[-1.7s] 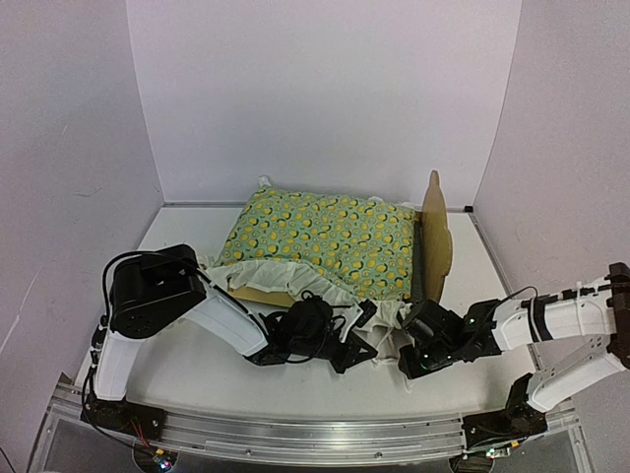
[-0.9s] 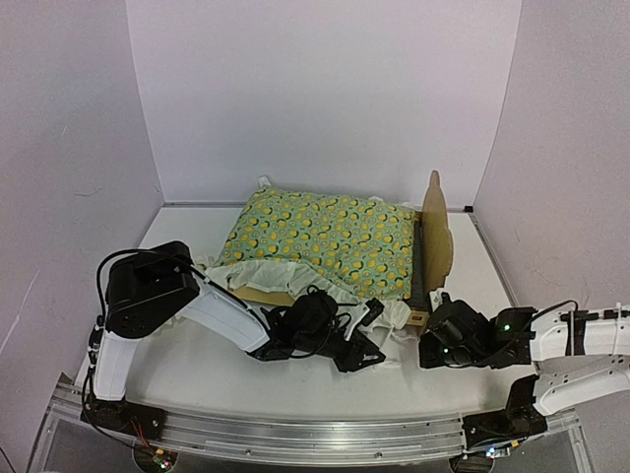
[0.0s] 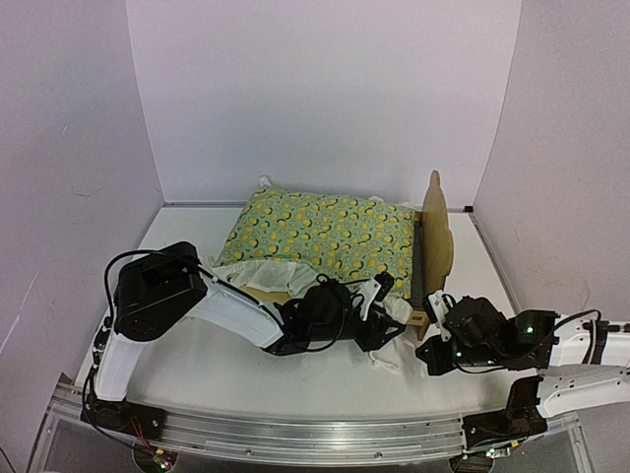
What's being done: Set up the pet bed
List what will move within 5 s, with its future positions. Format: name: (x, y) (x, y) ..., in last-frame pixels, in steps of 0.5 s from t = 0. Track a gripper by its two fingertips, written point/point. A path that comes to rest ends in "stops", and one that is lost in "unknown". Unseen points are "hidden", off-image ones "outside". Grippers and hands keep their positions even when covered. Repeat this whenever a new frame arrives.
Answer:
robot's left gripper: (391, 317)/(403, 328) (365, 273)/(389, 290) (387, 333)/(389, 336) (388, 324)/(392, 326) (391, 315)/(396, 317) (390, 309)/(398, 311) (397, 304)/(398, 305) (394, 312)/(394, 312) (393, 315)/(393, 315) (391, 317)/(394, 318) (362, 314)/(369, 322)
robot's right gripper: (418, 353)/(418, 353) (418, 352)/(418, 352) (418, 351)/(418, 351) (416, 349)/(416, 349) (415, 352)/(415, 352) (413, 351)/(413, 351) (412, 350)/(412, 350) (413, 326)/(413, 326) (402, 313)/(402, 313) (391, 310)/(391, 310) (388, 309)/(388, 309)

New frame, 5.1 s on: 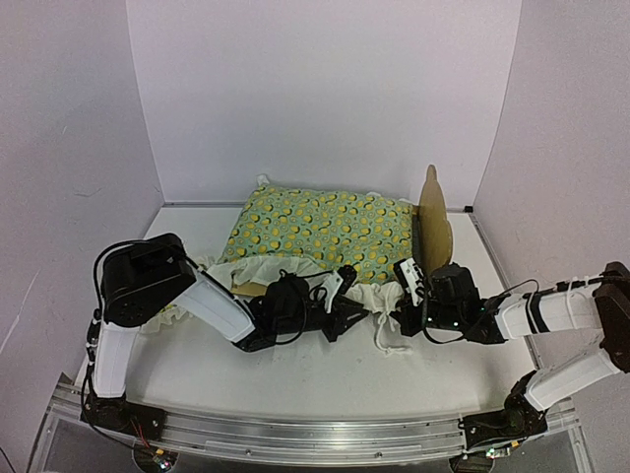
robot's left gripper: (363, 310)/(367, 315) (376, 318)/(379, 322) (369, 314)/(370, 315) (371, 309)/(373, 311) (376, 296)/(381, 300) (379, 298)/(384, 306) (368, 310)/(373, 324) (376, 302)/(378, 312) (379, 307)/(380, 310) (374, 305)/(374, 305) (388, 343)/(389, 343)
robot's right gripper: (388, 309)/(388, 309) (387, 310)/(387, 310) (387, 310)/(387, 310) (386, 309)/(386, 309) (386, 310)/(386, 310) (386, 310)/(386, 310) (384, 313)/(384, 313) (384, 311)/(384, 311) (384, 311)/(384, 311) (393, 319)/(406, 316) (394, 315)/(401, 315)

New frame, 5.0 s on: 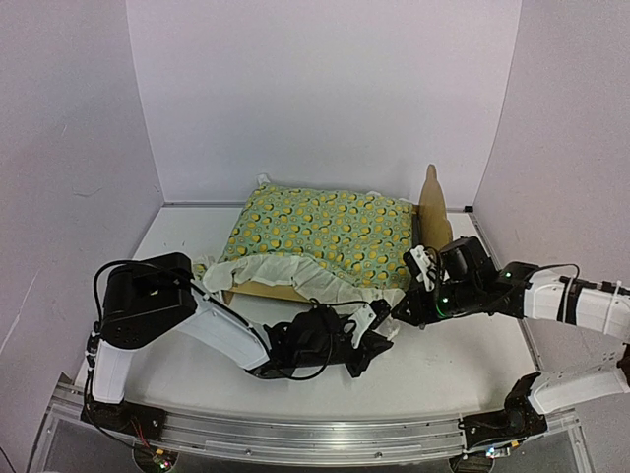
robot's left gripper: (389, 342)/(389, 343) (392, 312)/(392, 312) (392, 311)/(392, 312) (393, 317)/(393, 318) (391, 317)/(391, 317) (375, 312)/(399, 334) (380, 323)/(397, 337) (402, 337)/(404, 339) (419, 333)/(419, 334) (400, 328)/(401, 329) (395, 325)/(396, 326)
robot's right gripper: (392, 314)/(400, 313) (396, 301)/(409, 299) (399, 337)/(414, 329) (397, 319)/(416, 307) (397, 317)/(402, 313) (406, 309)/(406, 309) (406, 306)/(406, 306) (425, 318)/(425, 318) (452, 291)/(452, 291) (449, 267)/(449, 267) (443, 248)/(443, 248)

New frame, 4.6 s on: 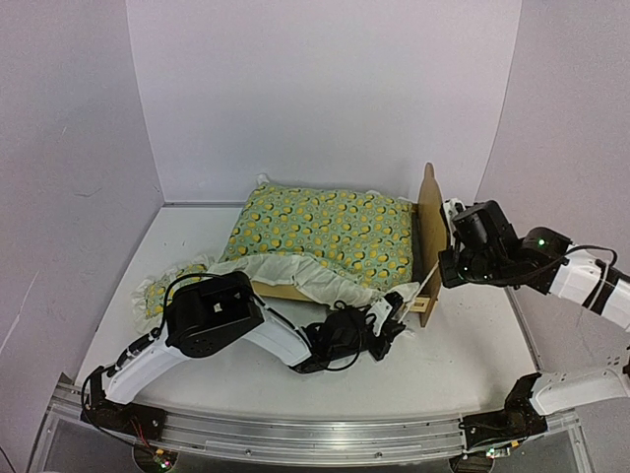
wooden pet bed frame: (342, 247) (342, 247) (342, 246) (343, 245) (343, 245) (343, 245) (344, 245) (370, 249) (375, 252) stops
large lemon-print ruffled cushion: (323, 244) (324, 244) (325, 244) (326, 244) (326, 245) (327, 246) (329, 246) (349, 251) (356, 252) stops
robot's left gripper: (399, 328)/(400, 329) (398, 322)/(399, 323) (394, 321)/(402, 329) (366, 349)/(377, 377) (312, 268)/(330, 294) (288, 254)/(309, 275) (251, 245)/(279, 257) (224, 268)/(253, 269) (266, 308)/(281, 311) (281, 294)/(282, 294) (284, 271)/(284, 271)
robot's right gripper: (447, 259)/(447, 259) (442, 245)/(443, 245) (456, 264)/(456, 264) (441, 318)/(467, 316) (399, 298)/(425, 285) (408, 292)/(417, 286) (436, 290)/(436, 290) (458, 281)/(466, 276) (452, 277)/(472, 265) (352, 296)/(376, 283) (290, 316)/(318, 289)

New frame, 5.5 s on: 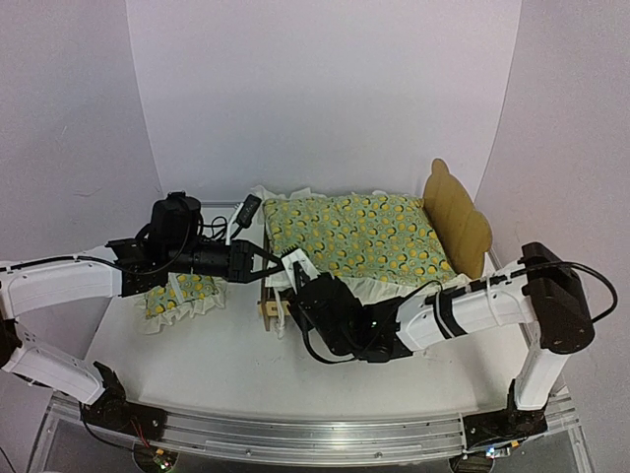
robot's left gripper: (284, 266)/(285, 266) (289, 271)/(289, 271) (305, 255)/(306, 255) (308, 254)/(308, 254) (296, 247)/(308, 243) (293, 293)/(298, 295) (287, 316)/(294, 320) (303, 306)/(306, 308) (299, 297)/(300, 297) (282, 272)/(282, 272) (277, 247)/(277, 247)
robot's right gripper: (294, 288)/(311, 277) (338, 267)/(338, 267) (330, 289)/(353, 271) (297, 285)/(320, 248) (316, 247)/(316, 247) stops

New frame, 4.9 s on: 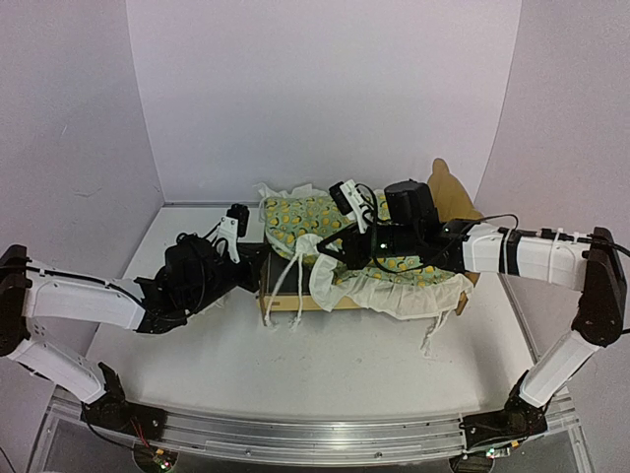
robot's left gripper: (269, 248)/(270, 248) (268, 281)/(283, 293) (288, 322)/(296, 326) (301, 311)/(307, 313) (296, 307)/(302, 309) (298, 306)/(298, 306) (277, 272)/(278, 273) (297, 259)/(297, 259) (295, 266)/(295, 266) (295, 277)/(295, 277) (300, 289)/(300, 289)

